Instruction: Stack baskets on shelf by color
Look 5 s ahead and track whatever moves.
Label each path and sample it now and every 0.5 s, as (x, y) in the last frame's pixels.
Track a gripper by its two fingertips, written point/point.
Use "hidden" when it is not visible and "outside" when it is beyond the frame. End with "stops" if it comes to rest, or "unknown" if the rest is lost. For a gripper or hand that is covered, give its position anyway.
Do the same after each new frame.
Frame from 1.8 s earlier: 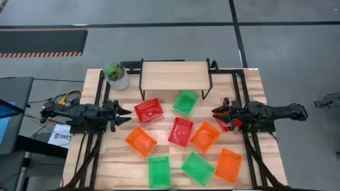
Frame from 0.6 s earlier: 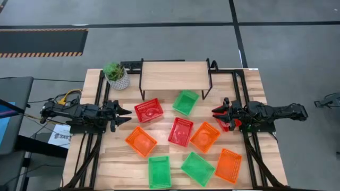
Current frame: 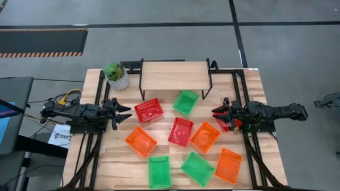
robot's left gripper: (131, 110)/(131, 115) (130, 109)/(131, 112) (130, 107)/(130, 108) (130, 106)/(130, 106) (121, 94)/(117, 94) (123, 90)/(124, 91) stops
robot's right gripper: (212, 116)/(211, 111) (212, 116)/(211, 111) (212, 114)/(211, 111) (217, 107)/(214, 106) (232, 91)/(229, 88) (231, 101)/(235, 101) (231, 106)/(238, 102) (230, 103)/(236, 98) (229, 108)/(234, 104) (228, 111)/(233, 108) (230, 110)/(231, 110)

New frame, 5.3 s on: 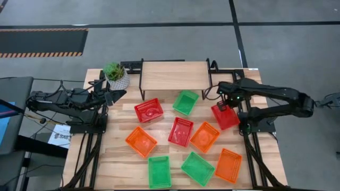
red plastic basket: (225, 116) (213, 96) (201, 76) (200, 75) stops
robot's right gripper: (230, 106)/(230, 106) (226, 96)/(226, 96) (209, 69)/(209, 69) (206, 68)/(206, 68) (205, 66)/(205, 66) (204, 64)/(208, 64) (213, 72)/(218, 72) (221, 108)/(226, 104) (206, 130)/(211, 125) (193, 127)/(197, 121) (188, 130)/(195, 127)

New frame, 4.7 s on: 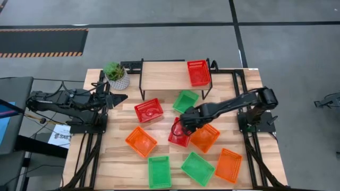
red plastic basket: (181, 132) (181, 132) (184, 138) (185, 113) (191, 86) (200, 67) (201, 67) (201, 68) (201, 70) stops
orange plastic basket: (205, 137) (205, 137) (215, 136) (218, 134) stops
robot's left gripper: (126, 96)/(127, 97) (126, 96)/(127, 97) (125, 95)/(127, 97) (125, 95)/(127, 97) (125, 95)/(127, 97) (125, 95)/(127, 97) (125, 95)/(127, 96) (125, 94)/(127, 95) (125, 94)/(127, 95) (125, 95)/(127, 96) (130, 103)/(132, 105)
robot's right gripper: (191, 128)/(197, 123) (188, 131)/(194, 128) (189, 131)/(190, 131) (182, 120)/(182, 120) (202, 72)/(203, 72) (205, 60)/(205, 60) (205, 62)/(205, 62) (206, 63)/(207, 63) (207, 63)/(209, 63) (205, 60)/(209, 60) (203, 79)/(207, 77)

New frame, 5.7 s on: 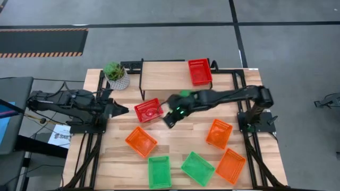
orange plastic basket: (141, 142) (136, 146) (131, 151) (127, 154) (127, 154) (127, 154) (129, 154) (144, 149) (165, 140) (170, 137) (175, 135)
robot's left gripper: (128, 109)/(128, 111) (124, 107)/(124, 109) (124, 107)/(124, 109) (124, 107)/(124, 109) (120, 128)/(120, 131) (112, 145)/(114, 149) (102, 153)/(105, 158) (128, 153)/(131, 157) (157, 139)/(159, 143) (147, 131)/(149, 134) (136, 118)/(136, 121)
robot's right gripper: (164, 121)/(168, 117) (154, 136)/(157, 132) (151, 140)/(154, 136) (150, 141)/(153, 137) (151, 146)/(152, 141) (165, 153)/(167, 148) (166, 155)/(169, 150) (166, 154)/(169, 149) (178, 143)/(181, 138) (175, 131)/(181, 123) (177, 124)/(176, 115)

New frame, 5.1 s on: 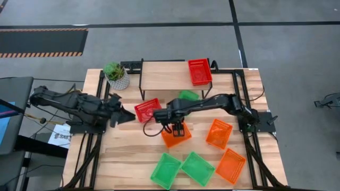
orange plastic basket: (176, 134) (176, 134) (175, 133) (175, 133) (176, 133) (175, 131) (171, 109) (170, 74) (173, 70) stops
robot's left gripper: (134, 116)/(134, 118) (133, 112)/(132, 114) (133, 111)/(133, 113) (132, 111)/(133, 113) (132, 111)/(133, 113) (132, 111)/(133, 113) (132, 110)/(133, 112) stops
robot's right gripper: (178, 126)/(177, 118) (174, 128)/(173, 120) (174, 125)/(173, 119) (174, 125)/(173, 121) (175, 127)/(173, 123) (174, 125)/(174, 124) (174, 109)/(174, 109) (178, 70)/(178, 70) (181, 72)/(181, 72) (179, 73)/(180, 73) (179, 70)/(184, 70)

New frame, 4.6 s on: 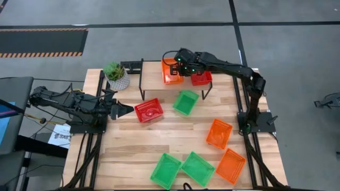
green plastic basket: (185, 102) (185, 102) (185, 102) (185, 102) (185, 102) (185, 103) (181, 106) (168, 103) (155, 83) (149, 69) (150, 69)
robot's right gripper: (179, 73)/(181, 73) (180, 67)/(185, 66) (200, 86)/(206, 84) (195, 106)/(202, 107) (193, 105)/(198, 106) (190, 107)/(195, 108) (189, 110)/(189, 110) (170, 119)/(170, 119) (163, 84)/(163, 84) (156, 72)/(157, 72) (160, 72)/(160, 72)

